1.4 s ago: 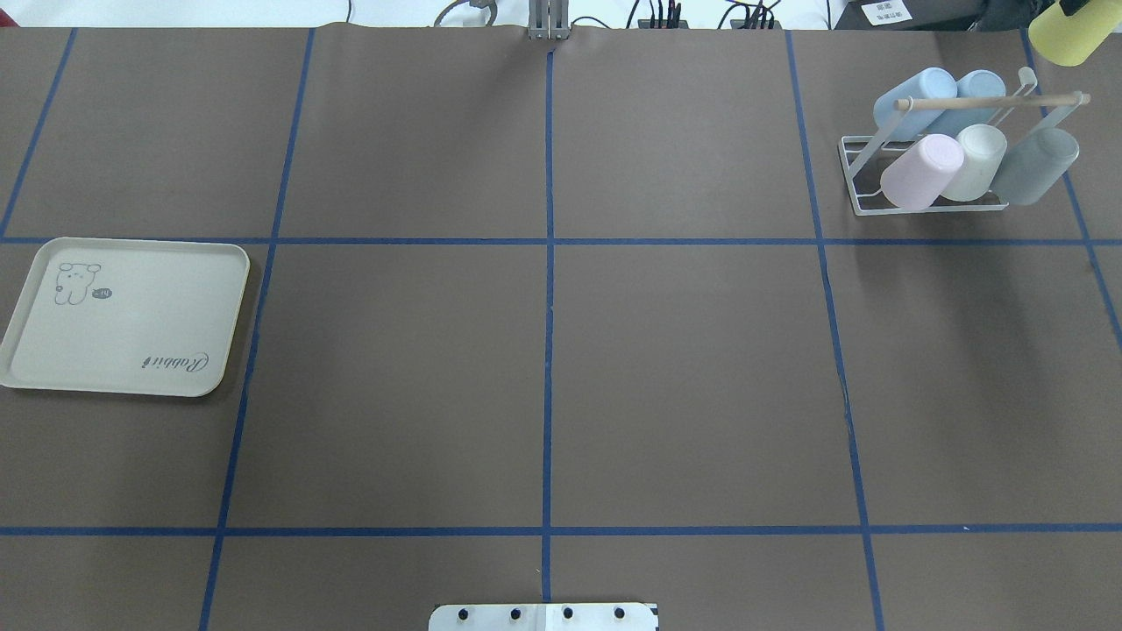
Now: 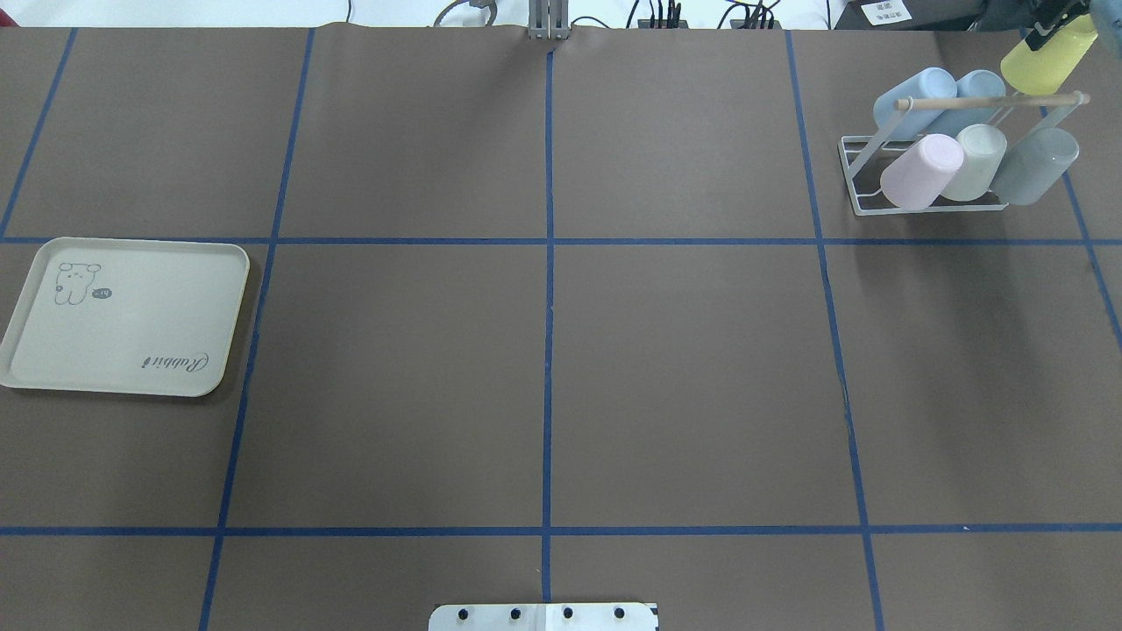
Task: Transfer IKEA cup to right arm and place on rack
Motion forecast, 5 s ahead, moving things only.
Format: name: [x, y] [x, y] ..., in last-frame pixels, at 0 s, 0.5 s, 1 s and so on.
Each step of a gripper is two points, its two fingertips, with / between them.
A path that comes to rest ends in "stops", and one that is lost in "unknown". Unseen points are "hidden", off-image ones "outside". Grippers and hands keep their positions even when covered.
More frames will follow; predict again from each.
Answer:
yellow cup: [1047, 56] [1039, 72] [1031, 85] [1018, 95] stops
robot's right gripper: [1030, 46]/[1071, 35] [1019, 63]/[1059, 52] [1009, 76]/[1049, 65] [1002, 80]/[1049, 66] [1017, 45]/[1074, 29] [1104, 17]/outside outside outside outside outside outside

